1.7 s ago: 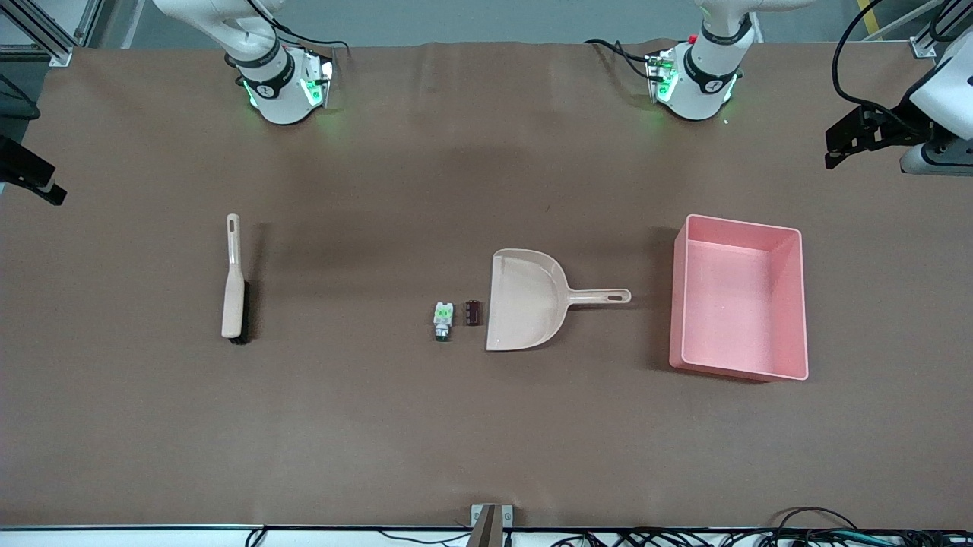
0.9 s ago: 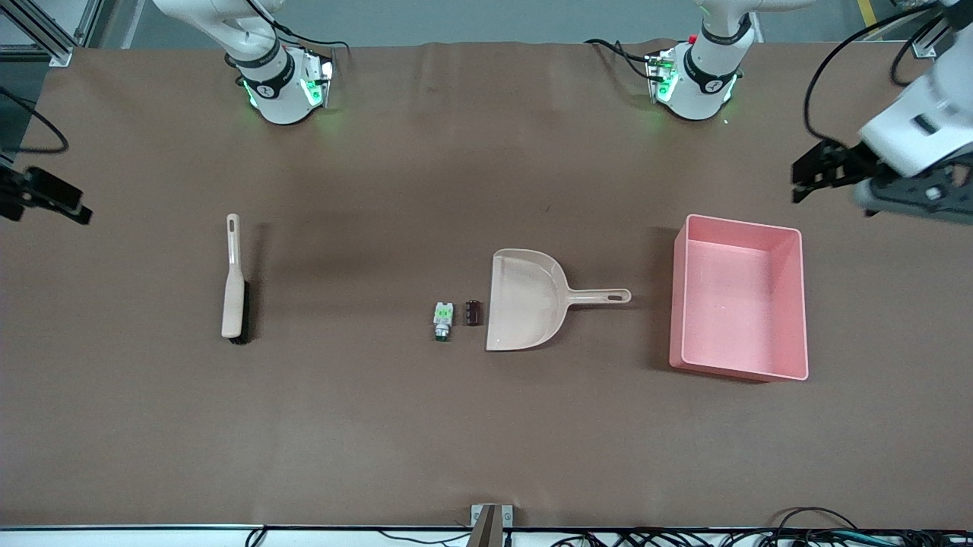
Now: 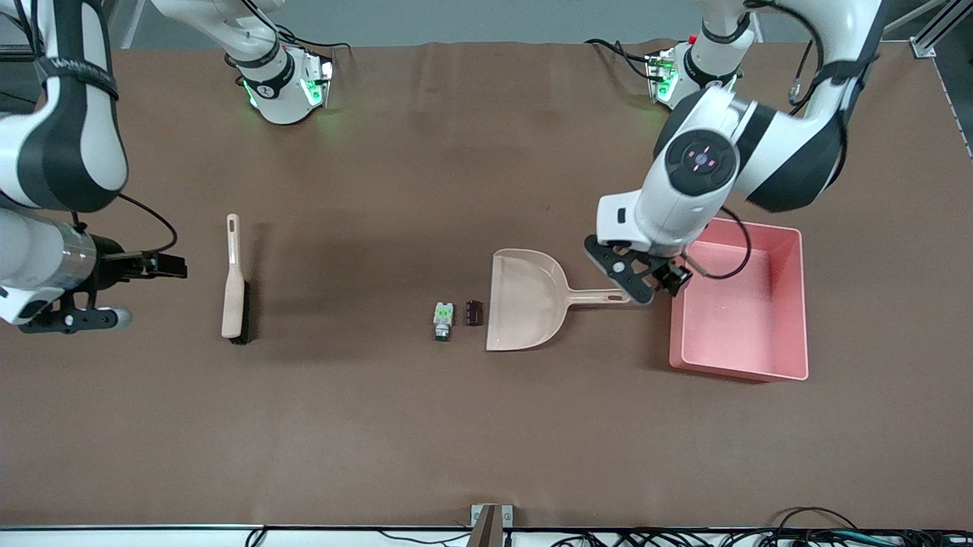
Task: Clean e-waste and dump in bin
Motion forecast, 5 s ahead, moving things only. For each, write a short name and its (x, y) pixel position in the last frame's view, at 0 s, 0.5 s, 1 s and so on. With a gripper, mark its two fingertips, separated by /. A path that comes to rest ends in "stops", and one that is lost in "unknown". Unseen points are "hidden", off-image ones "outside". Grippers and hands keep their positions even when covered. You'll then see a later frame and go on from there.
beige hand brush: (234, 284) (234, 284) (234, 284) (234, 284) (234, 284) (234, 283) (252, 282) (279, 281) (308, 281) (342, 289) (377, 297)
robot's left gripper: (622, 249)/(659, 285) (596, 259)/(620, 297) (603, 266)/(618, 307) (599, 277)/(608, 318) (593, 278)/(593, 317) (590, 279)/(589, 317) (587, 277)/(586, 314) (575, 274)/(574, 307) (577, 280)/(575, 304) (577, 284)/(576, 304) (579, 288)/(578, 302)
robot's right gripper: (129, 274)/(182, 271) (169, 290)/(215, 288) (198, 290)/(239, 288) (206, 290)/(246, 289) (211, 291)/(250, 290) (224, 292)/(242, 292) (229, 292)/(247, 291) (251, 290)/(269, 290) (301, 289)/(320, 290) (348, 294)/(366, 295) (377, 309)/(394, 311)

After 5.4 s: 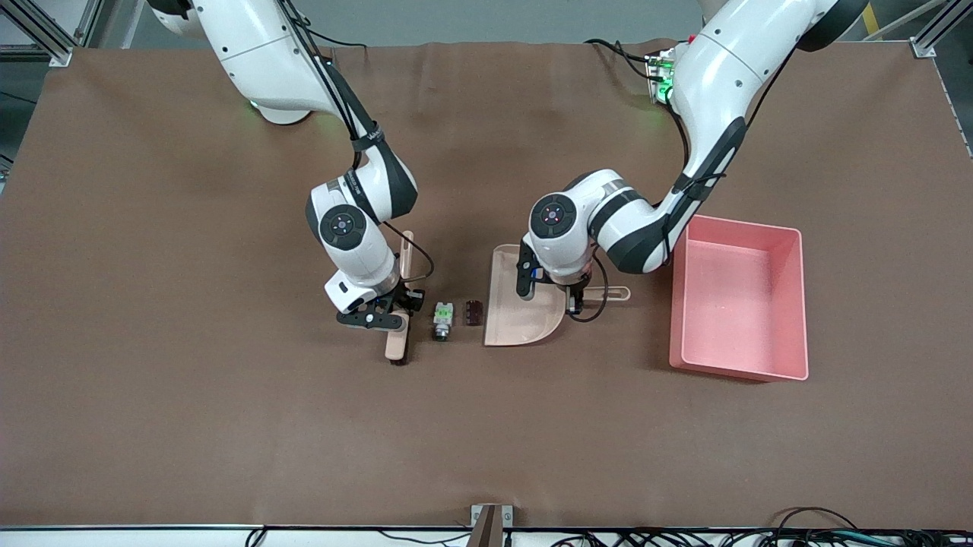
beige hand brush: (401, 302) (415, 298) (429, 293) (443, 288) (460, 284) (483, 276) (492, 270) (452, 285) (365, 304) (281, 301) (262, 292)
beige dustpan: (537, 295) (536, 295) (536, 296) (535, 296) (532, 295) (532, 295) (532, 295) (527, 301) (519, 311) (531, 324) (599, 335)
green and white electronic part: (442, 321) (448, 320) (453, 319) (459, 317) (476, 315) (499, 310) (510, 311) (504, 316) (499, 325) (512, 336) (581, 346)
dark brown capacitor: (473, 313) (473, 313) (474, 313) (475, 313) (491, 313) (527, 318) (536, 317) (523, 319) (531, 334) (546, 346) (617, 352)
robot's left gripper: (579, 289)/(578, 302) (577, 288)/(577, 301) (583, 288)/(584, 302) (576, 286)/(576, 300) (573, 285)/(573, 299) (573, 285)/(574, 299) (573, 285)/(574, 299) (567, 293)/(568, 307) (562, 304)/(563, 317) (570, 315)/(571, 330) (614, 316)/(618, 332)
robot's right gripper: (392, 311)/(409, 312) (410, 304)/(427, 306) (420, 301)/(438, 302) (435, 296)/(452, 297) (453, 290)/(470, 291) (476, 283)/(493, 282) (488, 276)/(505, 276) (446, 294)/(463, 294) (352, 315)/(371, 316) (263, 309)/(282, 311) (228, 292)/(245, 294)

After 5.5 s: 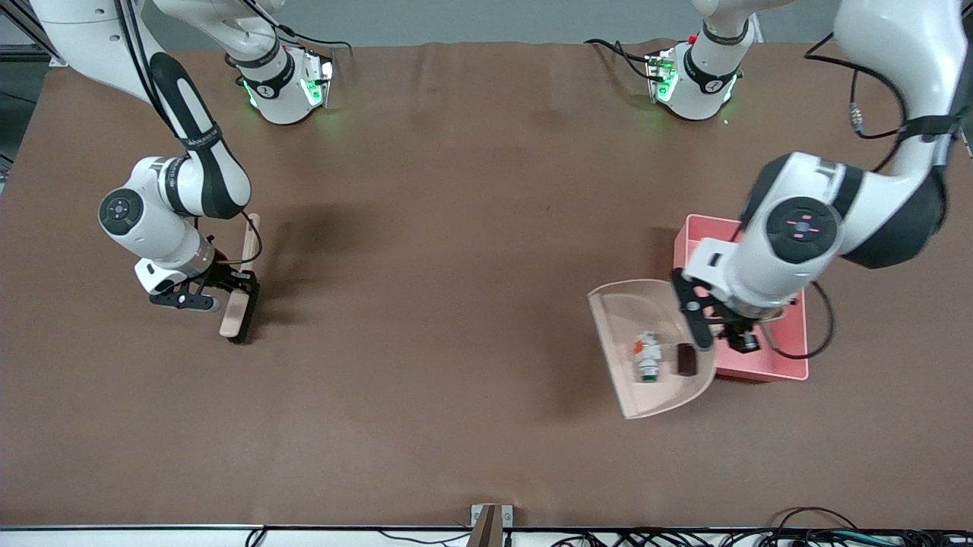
beige dustpan: (664, 345) (718, 328) (773, 310) (813, 297) (792, 302) (728, 291) (623, 294) (559, 297) (551, 295) stops
green and white electronic part: (648, 356) (689, 340) (730, 324) (754, 310) (704, 300) hidden (690, 298) stops
dark brown capacitor: (686, 359) (720, 340) (754, 322) (770, 308) (711, 316) hidden (695, 318) stops
robot's left gripper: (716, 319)/(723, 336) (834, 309)/(841, 327) (873, 291)/(877, 308) (869, 277)/(872, 293) (857, 280)/(858, 297) (788, 268)/(789, 286) (655, 275)/(658, 291) (603, 285)/(604, 300) (592, 283)/(593, 297) stops
robot's right gripper: (233, 290)/(250, 291) (224, 292)/(252, 294) (179, 289)/(222, 293) (105, 234)/(157, 234) (48, 213)/(111, 214) (33, 212)/(97, 214) (20, 210)/(86, 213) (27, 216)/(92, 219) (27, 216)/(91, 220) (16, 214)/(81, 217) (10, 212)/(76, 216)

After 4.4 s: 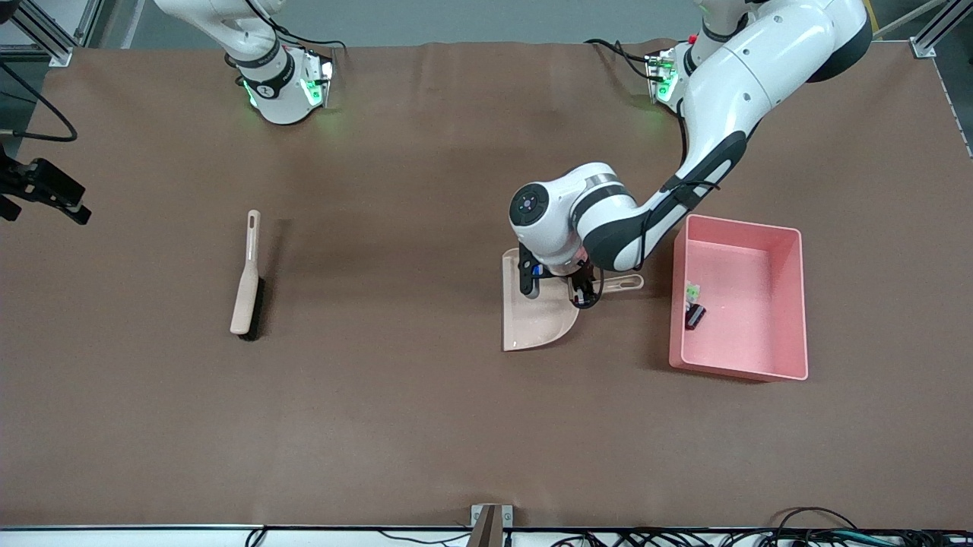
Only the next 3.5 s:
robot's left gripper: (592, 283)/(594, 297) (587, 281)/(588, 294) (587, 273)/(592, 303) (591, 276)/(613, 314) (657, 289)/(703, 322) (687, 288)/(742, 307) (813, 234)/(883, 238) (849, 189)/(917, 191)
robot's right gripper: (20, 215)/(85, 219) (9, 212)/(76, 215) (16, 219)/(82, 223) (4, 218)/(72, 222) (0, 217)/(68, 221) outside/(63, 219) (5, 208)/(73, 212) (8, 204)/(76, 207)

